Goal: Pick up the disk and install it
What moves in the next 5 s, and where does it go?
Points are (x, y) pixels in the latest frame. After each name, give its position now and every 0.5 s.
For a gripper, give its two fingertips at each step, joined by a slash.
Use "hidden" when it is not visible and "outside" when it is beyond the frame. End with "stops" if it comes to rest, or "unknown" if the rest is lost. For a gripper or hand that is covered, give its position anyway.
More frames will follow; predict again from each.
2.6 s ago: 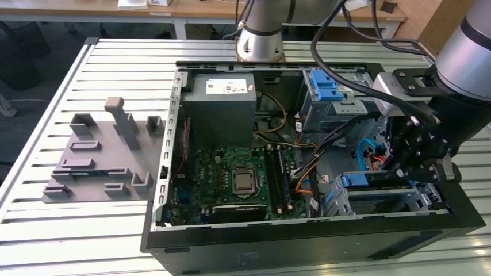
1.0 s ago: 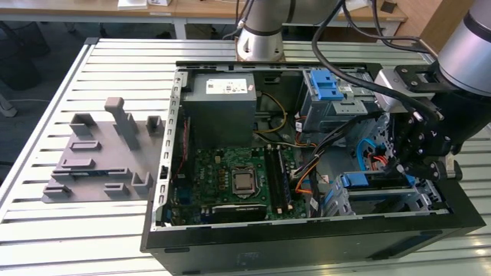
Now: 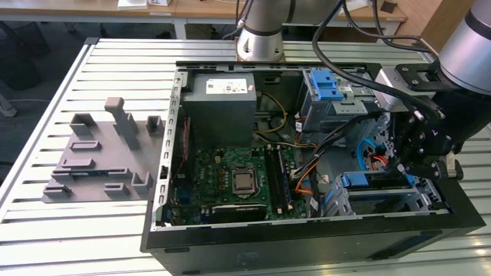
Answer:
gripper: (393, 171)/(394, 172) (394, 171)/(394, 171) (394, 170)/(395, 170) (390, 170)/(390, 170) (390, 169)/(390, 169) (392, 166)/(392, 166) (390, 165)/(390, 165) (389, 163)/(389, 164) (389, 161)/(389, 162) stops

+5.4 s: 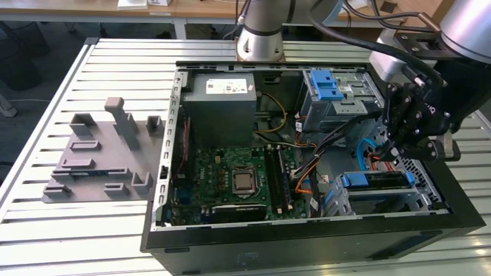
gripper: (386, 157)/(386, 157) (384, 157)/(384, 157) (383, 154)/(384, 154) (383, 151)/(383, 151) (383, 149)/(383, 149) (380, 144)/(382, 148) (378, 141)/(382, 149) (377, 141)/(381, 150) (376, 143)/(380, 151) (374, 144)/(378, 152) (374, 147)/(376, 151)

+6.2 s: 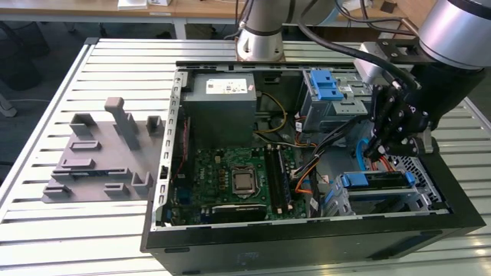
gripper: (373, 151)/(374, 155) (373, 153)/(375, 156) (373, 156)/(375, 159) (373, 158)/(375, 161) (374, 160)/(375, 164) (375, 163)/(376, 167) (375, 166)/(377, 169) (376, 168)/(378, 172) stops

